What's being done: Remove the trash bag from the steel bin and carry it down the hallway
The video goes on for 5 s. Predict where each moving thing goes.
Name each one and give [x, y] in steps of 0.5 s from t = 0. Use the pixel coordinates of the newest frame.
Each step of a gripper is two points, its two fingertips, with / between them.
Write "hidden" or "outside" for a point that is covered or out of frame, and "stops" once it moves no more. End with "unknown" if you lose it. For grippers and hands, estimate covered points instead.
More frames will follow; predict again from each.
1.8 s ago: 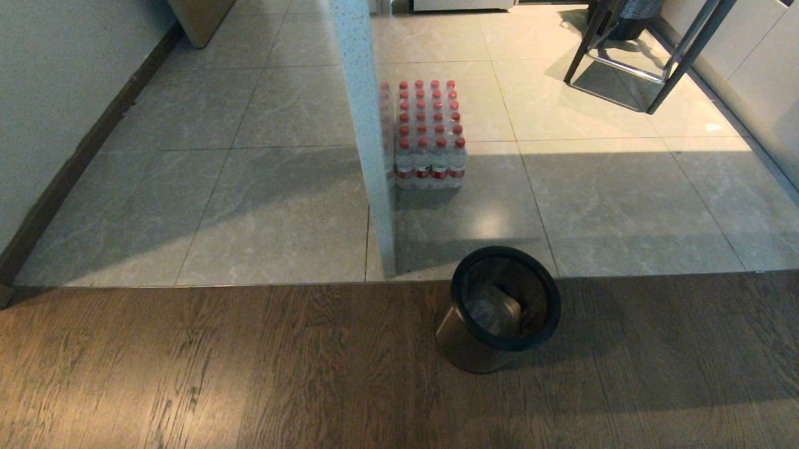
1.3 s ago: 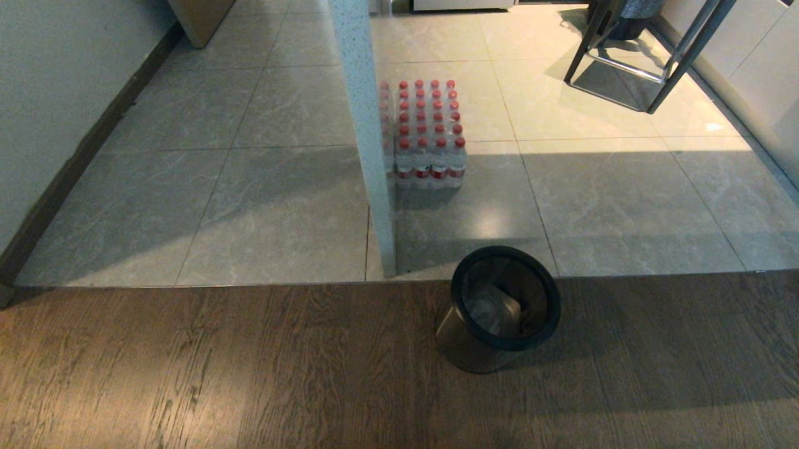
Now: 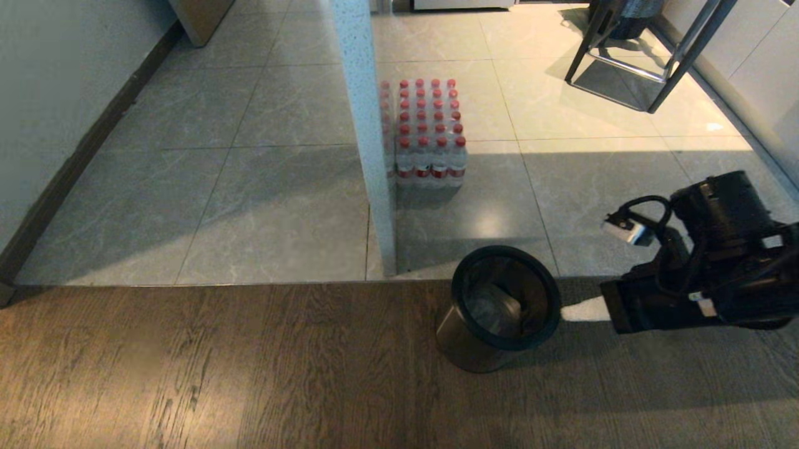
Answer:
robot's right gripper: [565, 312]/[572, 311] [520, 328]/[551, 315] [484, 329]/[523, 309] [460, 328]/[502, 304] [448, 318]/[489, 296] [442, 296]/[484, 273] [442, 303]/[485, 281] [431, 307]/[474, 288] [439, 307]/[464, 295] [449, 304]/[458, 299] [452, 292]/[462, 288]

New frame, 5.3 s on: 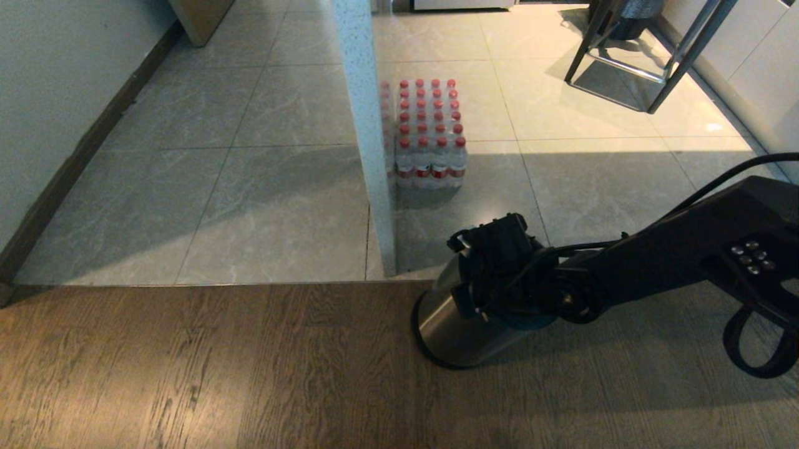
steel bin outer shell with black rim: [489, 301] [507, 290] [533, 272] [574, 240] [618, 217] [680, 216] [725, 252] [693, 286] [676, 289] stops
robot's right gripper: [460, 289]/[469, 283] [476, 277]/[486, 271] [492, 262]/[503, 255] [532, 221]/[545, 213] [593, 192]/[607, 183] [678, 163]/[695, 157] [727, 206]/[745, 207] [670, 240]/[683, 242] [648, 249]/[659, 251] [649, 250]/[660, 251] [648, 250]/[667, 253]

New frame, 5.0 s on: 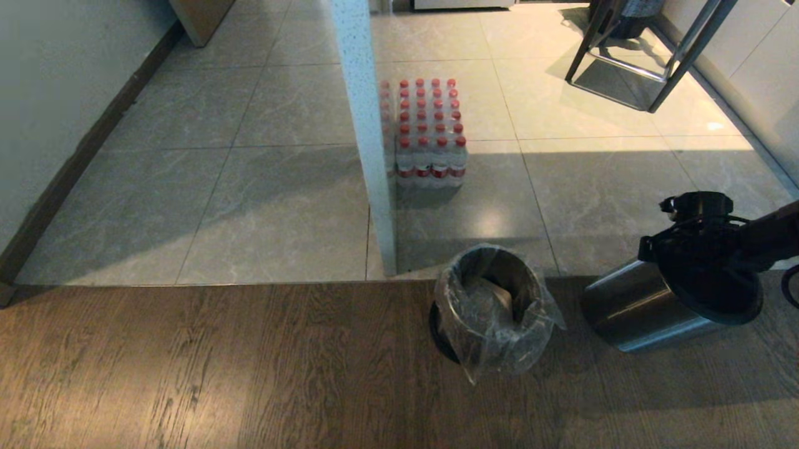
robot's right gripper: [648, 250]/[667, 253] [647, 236]/[689, 242] [638, 249]/[649, 250] [593, 276]/[603, 277] [529, 280]/[560, 287] [515, 288]/[551, 293] [532, 286]/[535, 286] [534, 283]/[535, 283] [533, 271]/[534, 271] [500, 269]/[501, 269] [499, 259]/[508, 258]

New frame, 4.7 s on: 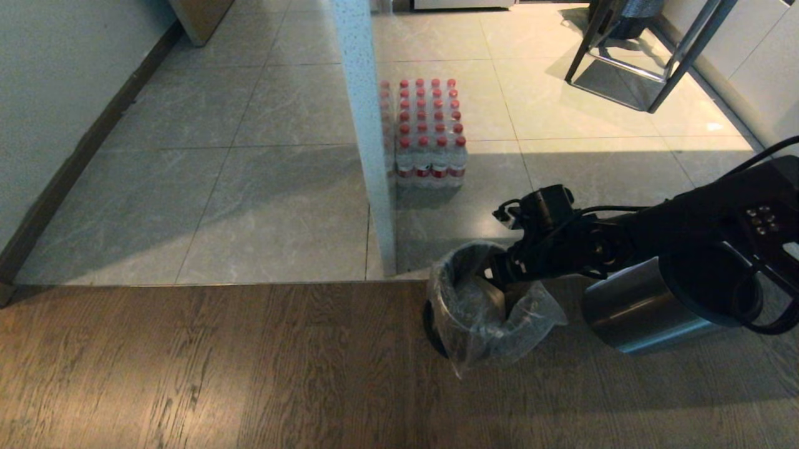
robot's right gripper: [488, 271]/[489, 271] [523, 253]/[545, 251] [555, 256]/[589, 257] [568, 273]/[569, 273] [539, 277]/[540, 277] [506, 277]/[507, 277] [479, 279]/[480, 279] [477, 258]/[478, 258] [499, 290]/[500, 290] [482, 329]/[483, 329] [465, 335]/[466, 335]

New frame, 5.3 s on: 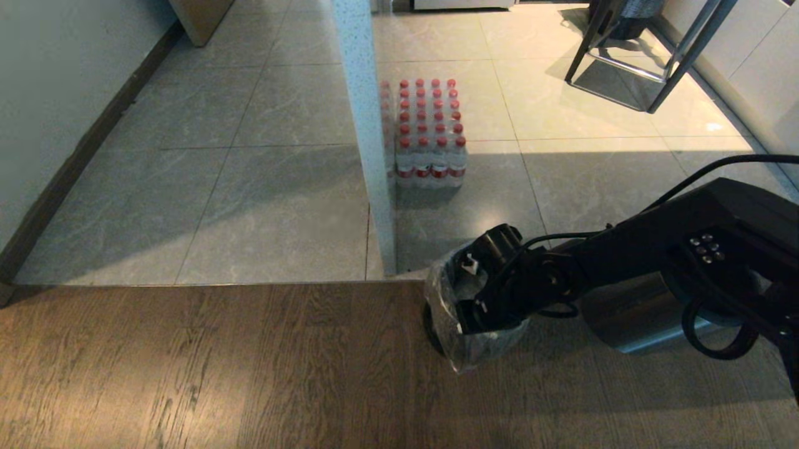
robot's right gripper: [459, 327]/[460, 327] [458, 312]/[459, 312] [466, 282]/[467, 281] [479, 264]/[481, 264] [474, 275]/[475, 275] [455, 291]/[456, 292] [451, 296]/[452, 296] [469, 272]/[470, 272] [476, 267]/[477, 267] [479, 272]/[480, 272] [478, 268]/[506, 264]

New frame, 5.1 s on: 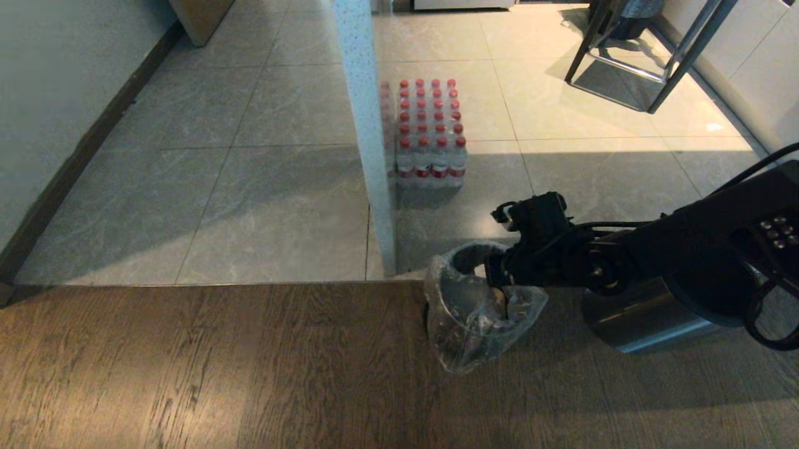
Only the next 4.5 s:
clear plastic trash bag: [482, 306] [481, 306] [478, 308] [474, 311] [473, 311] [474, 311] [478, 314] [492, 304] [508, 294] [525, 264]
robot's right gripper: [478, 269]/[508, 264] [473, 287]/[511, 273] [465, 296]/[505, 279] [462, 303]/[501, 287] [460, 303]/[498, 289] [470, 298]/[487, 292] [486, 292]/[487, 292] [510, 281]/[511, 280] [535, 260]/[537, 259] [549, 206]/[550, 206]

